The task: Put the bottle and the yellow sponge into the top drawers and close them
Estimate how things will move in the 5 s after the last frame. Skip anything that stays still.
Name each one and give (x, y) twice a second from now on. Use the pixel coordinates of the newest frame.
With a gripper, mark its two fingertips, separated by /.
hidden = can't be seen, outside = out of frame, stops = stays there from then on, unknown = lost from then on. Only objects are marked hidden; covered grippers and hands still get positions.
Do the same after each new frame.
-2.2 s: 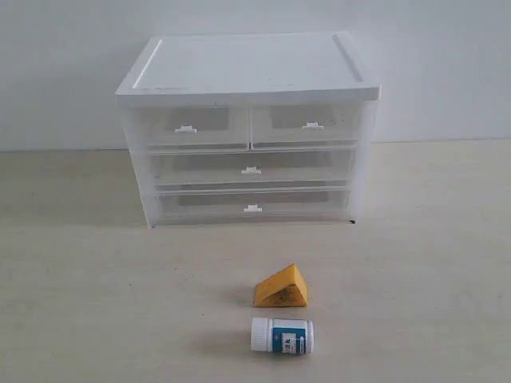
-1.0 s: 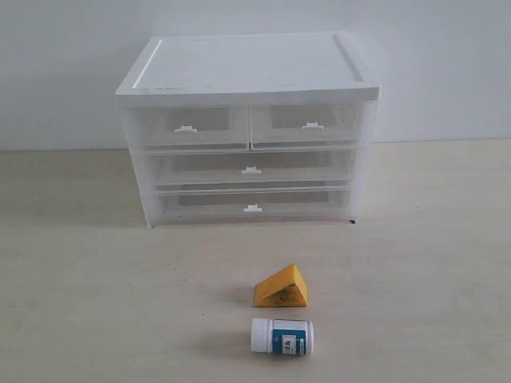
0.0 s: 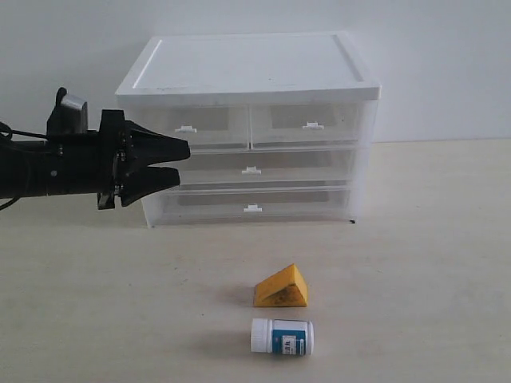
robot's left gripper: (181, 177)/(191, 150) (186, 173)/(193, 145) (187, 172)/(194, 144) (184, 174)/(193, 148) (186, 172)/(194, 146) (183, 147)/(192, 123) (192, 143)/(200, 119) (197, 146)/(204, 123) (196, 147)/(204, 124) stops
robot's right gripper: outside outside outside outside (352, 105)/(352, 105) (321, 128)/(320, 160) (316, 99)/(314, 130) (312, 100)/(314, 130) (313, 121)/(314, 128) (313, 126)/(314, 127) (311, 127)/(311, 128)

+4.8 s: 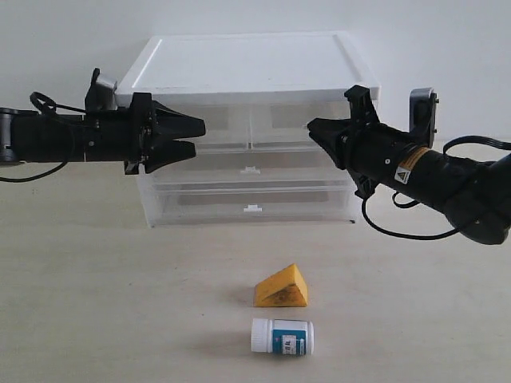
small clear plastic drawer: (302, 118) (302, 120) (308, 134) (310, 147) (313, 154) (316, 159) stops
robot's right gripper: (313, 127)/(313, 128) (308, 132)/(308, 132) (312, 155)/(312, 155) (320, 171)/(320, 172) (318, 181)/(318, 181) (308, 176)/(320, 203) (289, 305)/(311, 292) (275, 347)/(290, 304) (290, 350)/(305, 309) (273, 378)/(286, 332) (277, 355)/(287, 325)

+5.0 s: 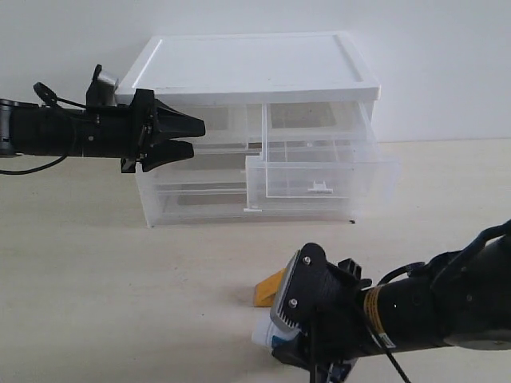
white bottle with blue label: (281, 336) (274, 210) (278, 100) (320, 81) (323, 161) stops
robot's right gripper: (277, 355)/(287, 325) (249, 265)/(265, 237) (258, 105)/(285, 90) (303, 92)/(329, 91) (293, 100)/(331, 101) (318, 93)/(363, 93) (311, 155)/(359, 147) (300, 202)/(346, 192) (305, 187)/(351, 178) (305, 211)/(350, 202) (300, 225)/(342, 216)

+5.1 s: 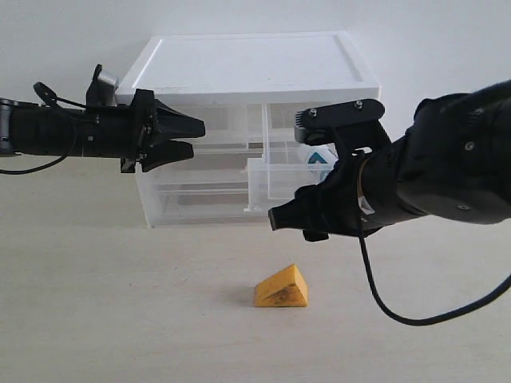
white bottle with blue label: (323, 161) (327, 144) (318, 126) hidden hidden hidden hidden hidden hidden hidden hidden
small clear plastic drawer: (319, 161) (320, 148) (311, 132) (303, 120) (302, 118) stops
robot's left gripper: (193, 153)/(205, 131) (193, 153)/(205, 131) (193, 153)/(205, 131) (193, 154)/(205, 132) (193, 154)/(205, 132) (193, 154)/(205, 133) (177, 139)/(181, 123) (178, 134)/(180, 116) (178, 130)/(178, 128) stops
robot's right gripper: (300, 218)/(342, 209) (294, 168)/(336, 160) (314, 147)/(355, 143) (295, 123)/(334, 119) (292, 116)/(331, 112) (286, 132)/(324, 127) (266, 145)/(304, 137) (266, 145)/(304, 137) (261, 141)/(298, 131) (286, 128)/(323, 125) (285, 126)/(323, 123)

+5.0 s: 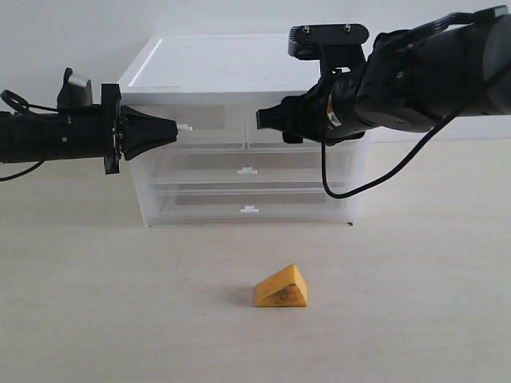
small clear plastic drawer: (189, 121) (189, 121) (189, 121) (189, 121) (189, 121) (189, 121) (189, 121) (189, 121) (187, 123) (182, 127) (177, 132)
robot's left gripper: (178, 131)/(178, 129) (173, 133)/(174, 131) (177, 141)/(178, 139) (176, 141)/(178, 127) (181, 165)/(184, 139) (186, 149)/(189, 127) (189, 138)/(191, 115) (189, 133)/(190, 130) (186, 131)/(187, 128) (181, 143)/(182, 140) (179, 149)/(180, 145)

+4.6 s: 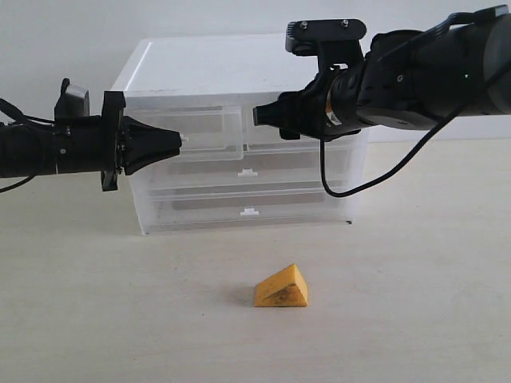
yellow wedge sponge: (283, 289) (283, 289) (283, 289) (283, 289) (283, 289) (283, 289) (283, 289) (280, 290) (271, 292) (266, 294) (258, 298)
small clear plastic drawer: (295, 119) (291, 119) (286, 118) (285, 118) stops
small clear plastic drawer: (181, 128) (177, 133) (172, 137) (166, 145) (163, 150) (156, 151) (147, 152) stops
white plastic drawer cabinet: (241, 132) (237, 131) (234, 129) (233, 129) (231, 130) stops
robot's left gripper: (181, 144)/(182, 141) (179, 149)/(180, 146) (175, 154)/(176, 151) (167, 170)/(168, 168) (164, 177)/(166, 173) (144, 182)/(159, 158) (123, 222)/(153, 205) (108, 283)/(143, 273) (109, 281)/(144, 269) stops
robot's right gripper: (282, 120)/(319, 117) (279, 118)/(316, 118) (273, 113)/(309, 119) (272, 112)/(308, 118) (259, 125)/(297, 125) (266, 169)/(304, 166) (277, 219)/(311, 202) (275, 299)/(296, 265) (278, 333)/(293, 294) (291, 302)/(299, 263) (249, 303)/(257, 262)

